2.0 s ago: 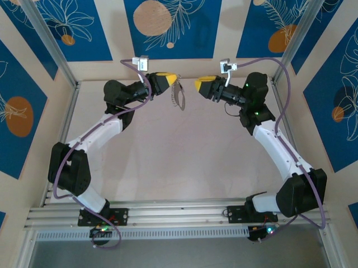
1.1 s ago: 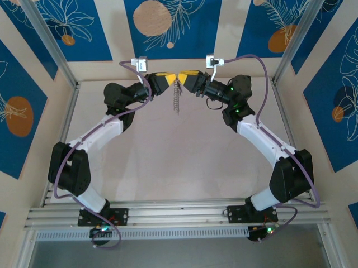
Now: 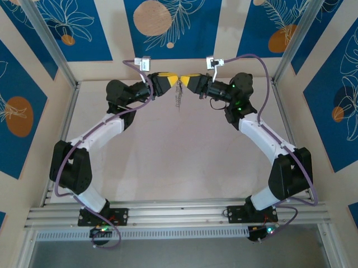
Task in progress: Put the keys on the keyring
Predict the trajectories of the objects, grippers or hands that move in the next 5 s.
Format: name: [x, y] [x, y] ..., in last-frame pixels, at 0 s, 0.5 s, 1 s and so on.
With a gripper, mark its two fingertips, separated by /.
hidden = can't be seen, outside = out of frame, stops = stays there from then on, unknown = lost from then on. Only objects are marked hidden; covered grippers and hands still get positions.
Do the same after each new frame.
metal key holder with rings: [179, 95] [189, 94] [186, 99] [184, 103] [184, 103] [183, 104] [182, 104] [183, 105] [182, 104] stops
key with lilac head: [180, 89] [191, 87] [191, 92] [187, 98] stops
robot's left gripper: [177, 76]/[177, 77] [178, 76]/[179, 80] [179, 75]/[180, 81] [180, 81]/[180, 86] [183, 84]/[184, 88] [184, 84]/[185, 88] [185, 84]/[185, 87] [185, 85]/[185, 85] [185, 86]/[185, 86] stops
robot's right gripper: [182, 77]/[182, 77] [193, 74]/[193, 74] [191, 81]/[191, 81] [186, 85]/[186, 85] [185, 86]/[185, 86] [186, 86]/[186, 86] [186, 87]/[186, 86] [186, 87]/[186, 86] [186, 85]/[186, 85] [189, 93]/[190, 90] [188, 108]/[192, 105]

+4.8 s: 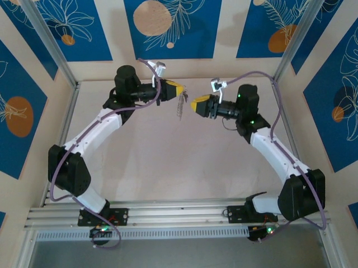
metal key holder with rings: [181, 104] [180, 103] [177, 103] [172, 104] [170, 104] [177, 104] [181, 102] [177, 100] [179, 95] [175, 95] [175, 94]
key with lilac head: [186, 97] [185, 95] [184, 95] [182, 95] [182, 96] [185, 96] [185, 96] [185, 94] [186, 92] [186, 90] [185, 88]
robot's left gripper: [183, 88]/[183, 88] [181, 85]/[181, 85] [182, 85]/[182, 85] [182, 86]/[182, 86] [182, 86]/[182, 86] [183, 85]/[183, 85] [182, 84]/[182, 84] [183, 84]/[183, 84] [183, 84]/[183, 84] [183, 82]/[183, 82] [184, 79]/[184, 79]
robot's right gripper: [191, 103]/[194, 100] [186, 104]/[192, 100] [182, 96]/[187, 91] [179, 98]/[180, 98] [175, 103]/[176, 103] [185, 111]/[189, 107] [186, 103]/[192, 98] [182, 94]/[183, 94] [178, 96]/[179, 96] [179, 94]/[180, 94] [181, 91]/[181, 91]

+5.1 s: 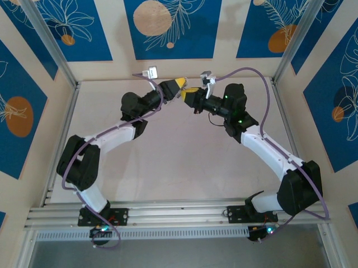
metal key holder with rings: [175, 94] [178, 95] [181, 97] [185, 98] [187, 101] [190, 102] [186, 100] [184, 99] [187, 100] [187, 97] [189, 101]
key with lilac head: [185, 88] [187, 90] [189, 92] [190, 93] [189, 94] [190, 95] [191, 94] [190, 93] [190, 93] [195, 90] [194, 96]
robot's right gripper: [181, 92]/[182, 91] [200, 87]/[204, 85] [196, 77]/[199, 77] [192, 77]/[194, 77] [190, 78]/[192, 78] [187, 80]/[189, 80] [190, 79]/[191, 79] [189, 80]/[189, 80] [192, 79]/[192, 79] [194, 77]/[194, 77] [191, 83]/[191, 83]

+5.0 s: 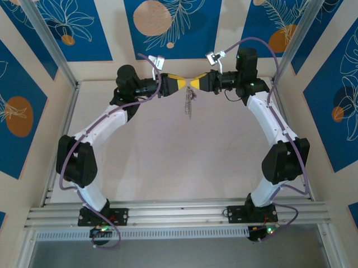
metal key holder with rings: [189, 101] [188, 101] [188, 102] [187, 100] [186, 98] [185, 95] [180, 98] [177, 95] [181, 96] [193, 99] [188, 95]
key with lilac head: [194, 96] [193, 95] [193, 95] [193, 94] [192, 93] [191, 92] [189, 92] [186, 91] [187, 91] [193, 91] [190, 89]
robot's left gripper: [185, 81]/[186, 83] [189, 85]/[189, 86] [189, 86]/[189, 86] [189, 82]/[189, 82] [189, 81]/[189, 81] [189, 80]/[189, 80] [188, 80]/[188, 80] [187, 79]/[187, 79] [187, 79]/[187, 79] [188, 78]/[188, 78] [186, 75]/[186, 75]
robot's right gripper: [191, 83]/[191, 83] [190, 84]/[190, 84] [190, 83]/[190, 83] [198, 87]/[198, 85] [194, 84]/[195, 82] [191, 84]/[191, 84] [188, 86]/[188, 86] [186, 86]/[187, 86] [183, 88]/[184, 87] [199, 87]/[200, 86] [203, 74]/[205, 74]

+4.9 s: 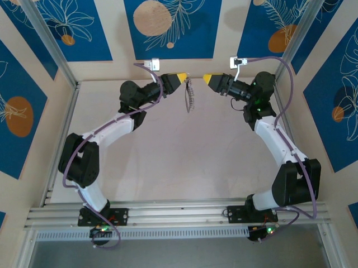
metal key holder with rings: [189, 95] [182, 93] [184, 92] [184, 94] [189, 93] [191, 98] [194, 99] [194, 100] [199, 98] [198, 100] [195, 107]
key with lilac head: [191, 89] [189, 88] [187, 87] [186, 88] [191, 86] [196, 89] [196, 93] [195, 94] [196, 93] [196, 95] [194, 97]
robot's left gripper: [186, 75]/[186, 75] [186, 74]/[186, 74] [186, 74]/[186, 74] [186, 74]/[186, 74] [186, 75]/[187, 76] [184, 73]/[185, 76] [186, 80]/[187, 83] [191, 82]/[192, 85] [193, 82]/[193, 84] [193, 84]/[193, 84] [193, 87]/[195, 90]
robot's right gripper: [204, 76]/[206, 75] [195, 72]/[196, 72] [191, 72]/[192, 72] [189, 72]/[189, 72] [193, 72]/[193, 72] [195, 74]/[195, 73] [194, 81]/[194, 81] [193, 81]/[193, 81] stops

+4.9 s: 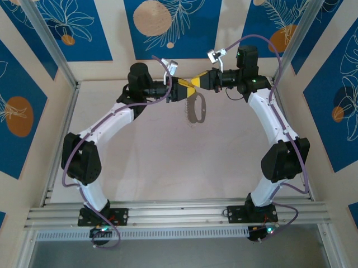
metal key holder with rings: [195, 108] [192, 104] [191, 102] [192, 101] [192, 102] [190, 102] [190, 101] [191, 99] [189, 99] [185, 99] [184, 100]
key with lilac head: [194, 98] [195, 95] [194, 94] [194, 94] [193, 95] [193, 95] [193, 94] [193, 92] [194, 90] [195, 88] [197, 86]
robot's left gripper: [194, 87]/[195, 91] [184, 77]/[186, 83] [186, 78]/[187, 83] [190, 82]/[191, 87] [192, 83]/[193, 87] [192, 83]/[193, 86] [192, 85]/[192, 85] [192, 81]/[192, 81] stops
robot's right gripper: [192, 81]/[192, 81] [193, 83]/[193, 82] [193, 81]/[193, 81] [192, 81]/[192, 81] [191, 82]/[191, 81] [191, 82]/[191, 82] [191, 82]/[191, 81] [200, 83]/[202, 81] [195, 95]/[201, 92] [187, 92]/[189, 89] [184, 95]/[185, 93]

